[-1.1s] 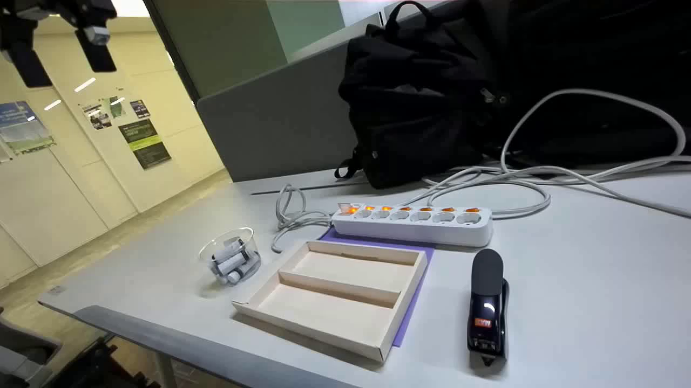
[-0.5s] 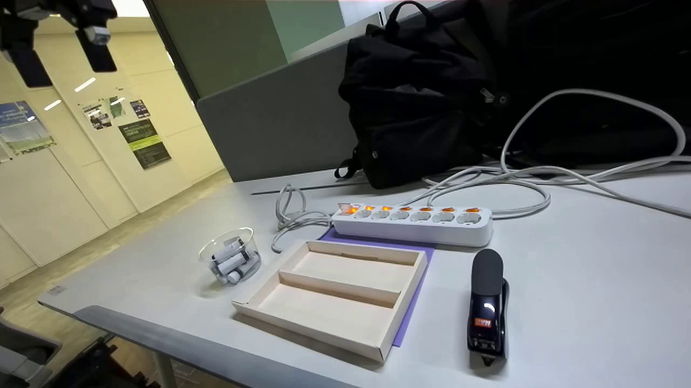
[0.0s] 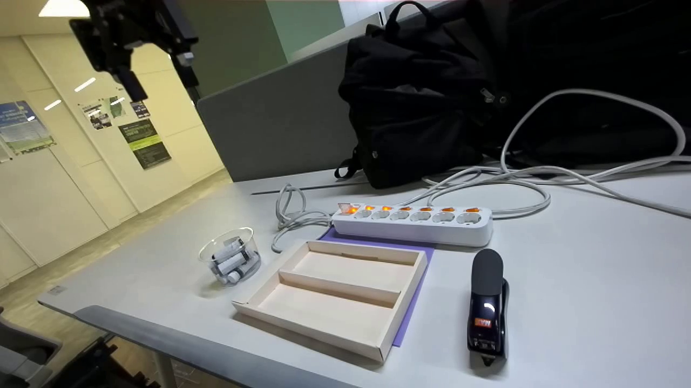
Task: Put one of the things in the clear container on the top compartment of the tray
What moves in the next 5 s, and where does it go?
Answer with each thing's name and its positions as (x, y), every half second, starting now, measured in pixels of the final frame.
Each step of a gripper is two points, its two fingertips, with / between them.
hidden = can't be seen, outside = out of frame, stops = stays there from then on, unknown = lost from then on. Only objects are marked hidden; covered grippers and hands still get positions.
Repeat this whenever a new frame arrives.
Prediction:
small white bottle: (227, 252) (227, 252) (227, 252) (227, 252) (227, 252) (227, 252) (227, 252) (225, 252) (220, 249) (223, 236) (238, 226)
gripper: (194, 86)/(145, 99) (225, 145)/(195, 150) (223, 154)/(195, 158) (230, 188)/(209, 182) (230, 235)/(212, 225) (239, 240)/(223, 224) (237, 245)/(223, 228) (234, 253)/(226, 240) (229, 253)/(225, 246) (235, 241)/(231, 235) (254, 225)/(249, 221)

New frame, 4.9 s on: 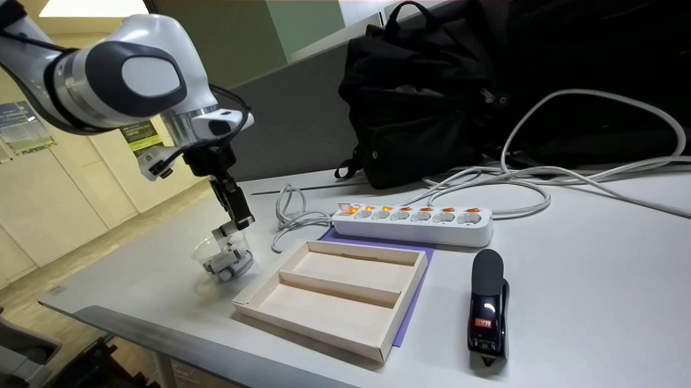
small white bottle: (229, 228) (263, 218) (275, 219) (288, 226) (303, 245) (309, 254) (311, 252) (309, 253) (307, 256) (311, 262) (317, 266)
gripper: (246, 229)/(241, 225) (284, 214)/(275, 213) (295, 218)/(284, 218) (306, 222)/(296, 221) (319, 243)/(308, 242) (324, 251)/(313, 251) (325, 248)/(314, 248) (323, 249)/(312, 248) (323, 250)/(312, 250) (323, 261)/(312, 260) (328, 244)/(301, 242)

